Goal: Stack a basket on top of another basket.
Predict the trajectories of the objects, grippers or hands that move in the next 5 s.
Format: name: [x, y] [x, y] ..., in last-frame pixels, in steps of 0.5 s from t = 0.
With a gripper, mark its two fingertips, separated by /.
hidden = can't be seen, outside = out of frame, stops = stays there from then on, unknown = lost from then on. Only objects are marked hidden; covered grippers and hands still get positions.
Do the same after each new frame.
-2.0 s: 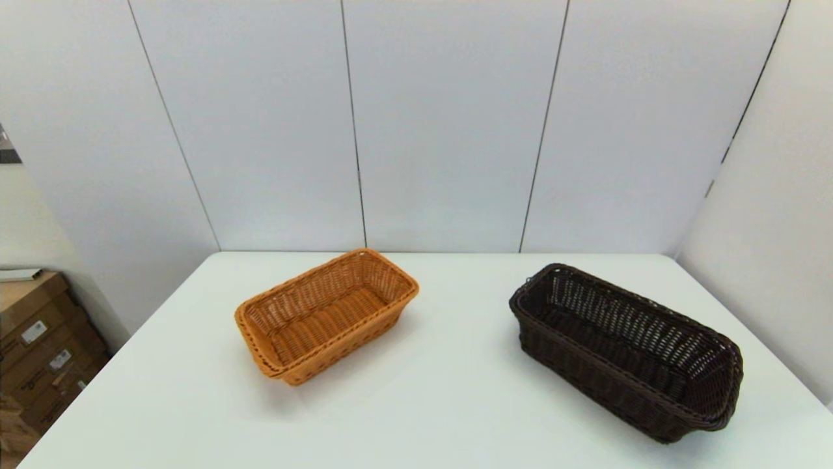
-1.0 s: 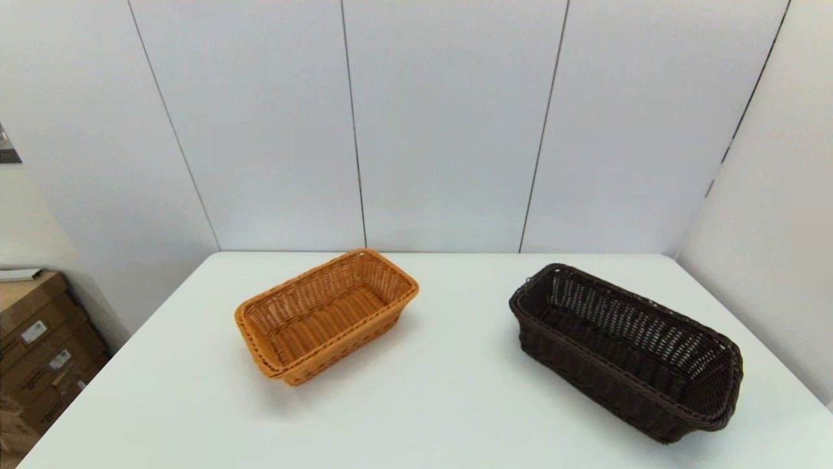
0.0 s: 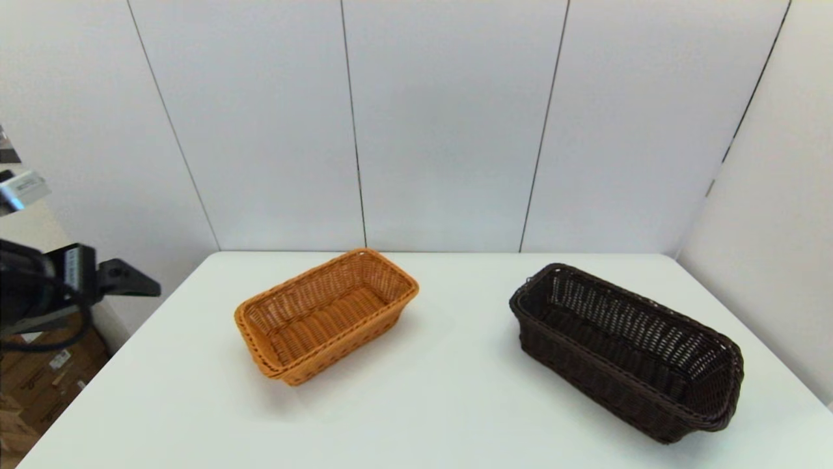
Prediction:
orange wicker basket: [327, 317] [327, 317] [327, 317] [327, 317] [327, 317] [327, 317] [328, 317] [334, 319] [342, 328] [357, 337] [375, 344]
robot's left gripper: [65, 319]/[155, 287] [187, 335]/[253, 299] [216, 364]/[277, 332] [227, 372]/[285, 340] [229, 377]/[286, 346] [241, 374]/[278, 354] [258, 362]/[266, 357] [266, 352]/[274, 348] [263, 353]/[271, 349] [272, 361]/[279, 357] [305, 365]/[312, 363]

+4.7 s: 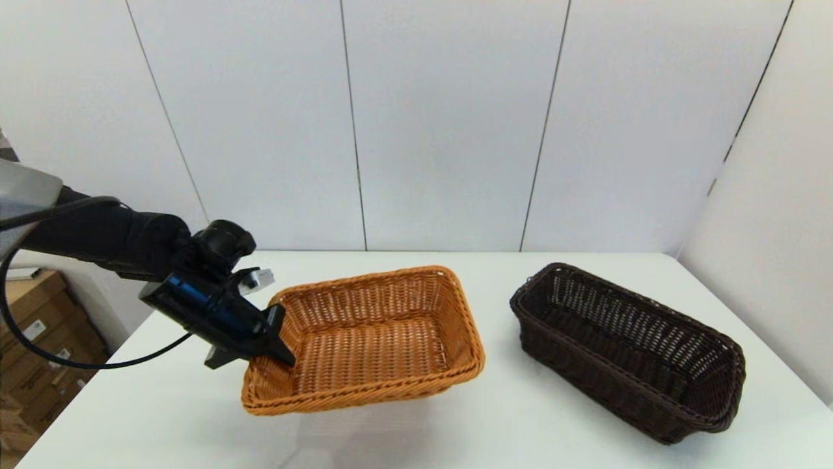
orange wicker basket: [366, 341] [384, 347] [401, 352] [419, 358] [424, 358] stops
robot's left gripper: [285, 365]/[292, 362] [323, 360]/[330, 358] [330, 355]/[337, 353] [336, 362]/[343, 360] [344, 363]/[351, 361] [339, 366]/[358, 362] [320, 348]/[361, 336] [228, 300]/[290, 280] outside/[81, 419] outside outside

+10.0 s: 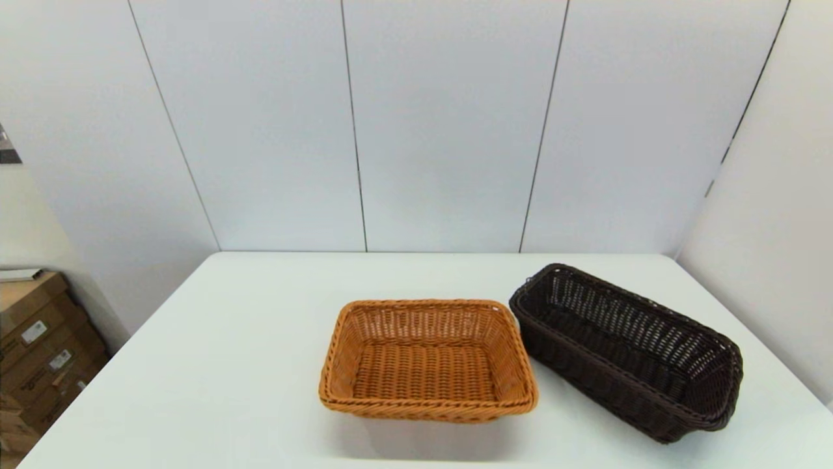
dark brown wicker basket: [627, 352] [627, 352] [627, 352] [627, 352] [627, 352] [627, 352] [627, 352] [627, 352] [627, 352] [632, 334] [636, 317]
robot's right gripper: outside outside [741, 282]/[825, 313] [696, 326]/[778, 366] [690, 359]/[772, 400] [671, 378]/[746, 419] [664, 385]/[739, 427] [661, 383]/[732, 428] [668, 387]/[723, 423] [688, 394]/[698, 400] [686, 371]/[694, 378]

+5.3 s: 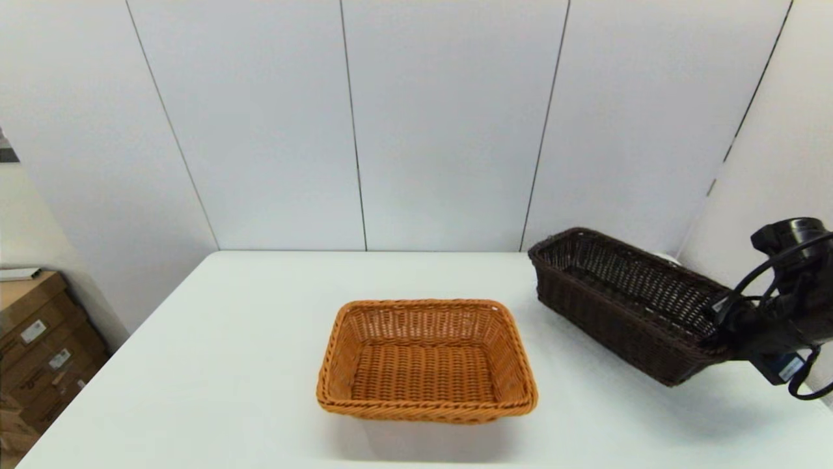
dark brown wicker basket: [639, 305] [587, 275] [531, 252] [451, 274] [434, 297] [431, 311] [428, 322] [424, 326] stops
robot's right gripper: [698, 344]/[705, 351] [692, 312]/[699, 320] [607, 272]/[615, 278] [529, 277]/[537, 280] [516, 298]/[524, 300] [511, 307]/[519, 309] [508, 315]/[516, 318] [503, 323]/[511, 326] stops

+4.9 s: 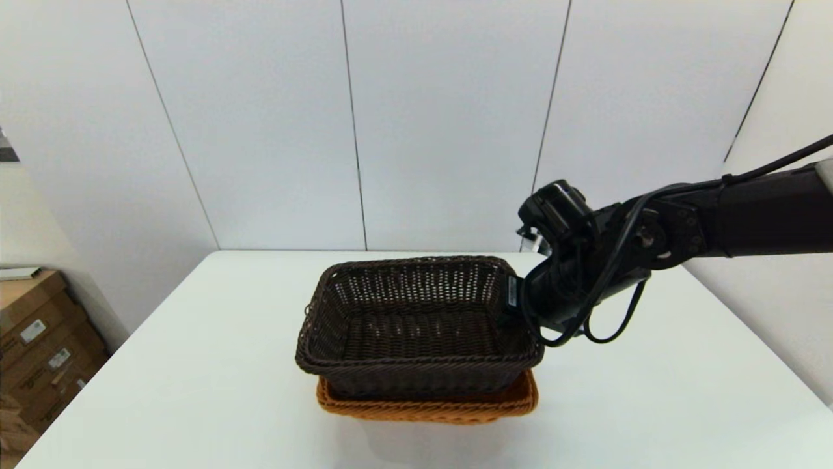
robot's right gripper: [499, 323]/[506, 326] [487, 316]/[522, 328] [524, 267]/[572, 290] [609, 254]/[678, 279] [754, 327]/outside outside outside outside outside outside outside

